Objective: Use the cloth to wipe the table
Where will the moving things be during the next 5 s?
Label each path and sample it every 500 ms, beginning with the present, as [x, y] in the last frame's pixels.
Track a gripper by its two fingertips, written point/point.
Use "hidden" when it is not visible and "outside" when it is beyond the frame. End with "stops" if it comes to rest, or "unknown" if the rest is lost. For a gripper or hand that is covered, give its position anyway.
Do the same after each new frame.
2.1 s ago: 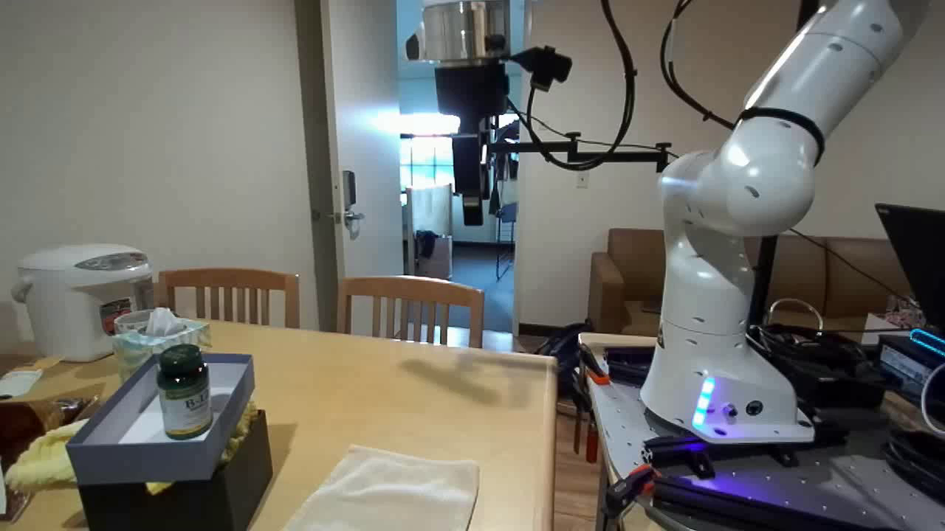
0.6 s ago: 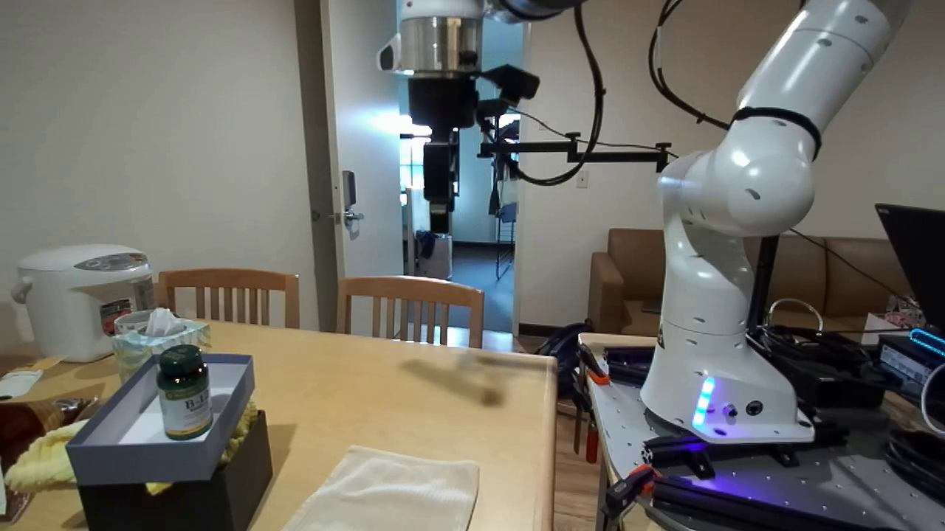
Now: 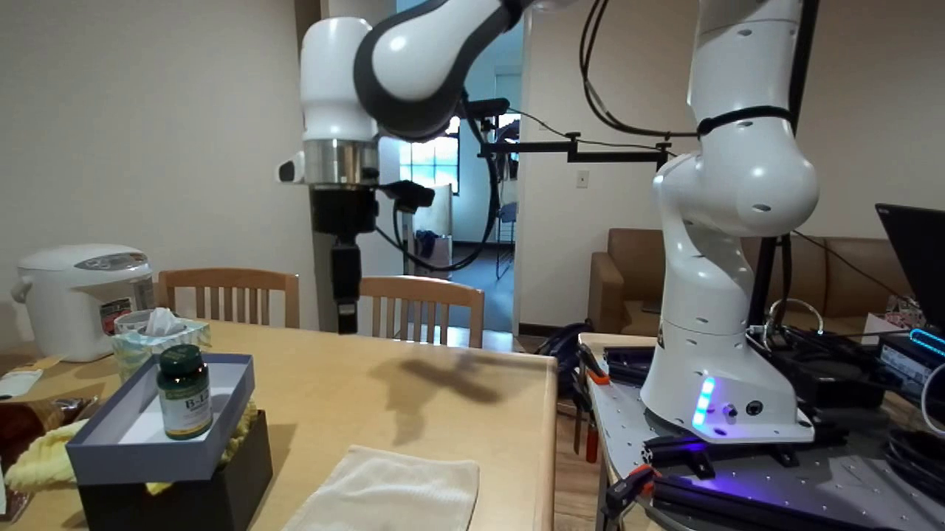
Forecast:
white cloth: [378, 516] [378, 516] [378, 516] [378, 516] [378, 516] [378, 516] [378, 516] [378, 516] [377, 516] [359, 518] [311, 527]
gray box lid: [164, 419] [164, 419] [164, 419] [164, 419] [164, 419] [164, 419] [164, 419] [164, 419] [163, 419] [154, 422] [130, 426]
green vitamin bottle: [185, 392] [185, 392] [185, 392] [185, 392] [185, 392] [185, 392] [185, 392] [185, 392] [182, 393] [172, 395] [155, 398]
gripper: [349, 312]/[348, 332] [316, 416]/[312, 442] [316, 530]/outside outside outside outside outside [352, 521]/outside outside outside outside

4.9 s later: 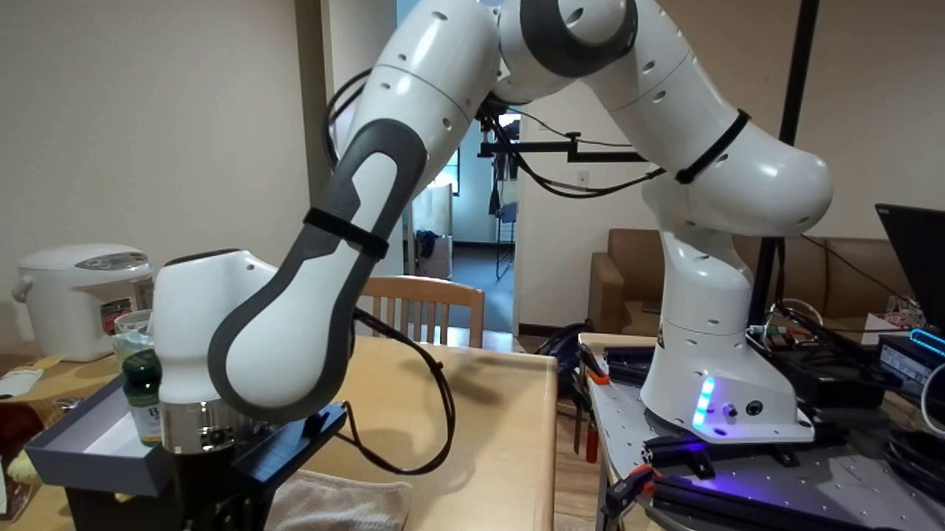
white cloth: [313, 527] [299, 528] [311, 523] [330, 513] [370, 482] [414, 447] [415, 456] [386, 482] [383, 495] [384, 483] [415, 446]
gray box lid: [128, 429] [141, 406] [147, 409] stops
green vitamin bottle: [151, 400] [180, 389] [193, 392] stops
gripper: outside outside outside outside [347, 493]/[343, 496] [403, 416]/[400, 418] [405, 444]/[404, 447] [373, 490]/[372, 494] [351, 527]/outside [364, 504]/[363, 507] [412, 433]/[410, 435]

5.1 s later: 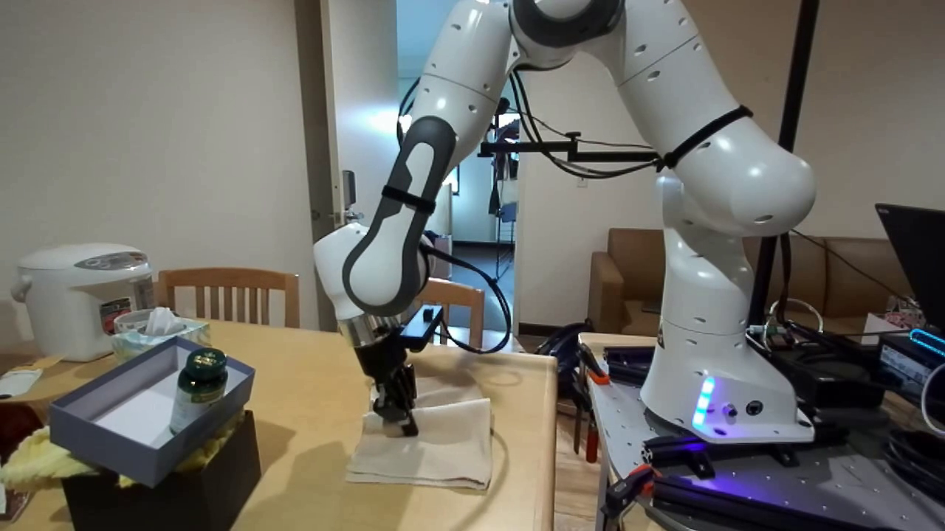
white cloth: [424, 437] [408, 469] [381, 504] [386, 501] [423, 475] [460, 450] [462, 459] [447, 487] [447, 495] [454, 496] [462, 494]
gripper: [414, 430]/[413, 433] [396, 472]/[394, 475] outside outside [427, 470]/[425, 474] [461, 435]/[460, 438] [446, 469]/[444, 472] [422, 521]/[421, 525] [423, 530]/outside [446, 529]/outside [464, 473]/[463, 523]

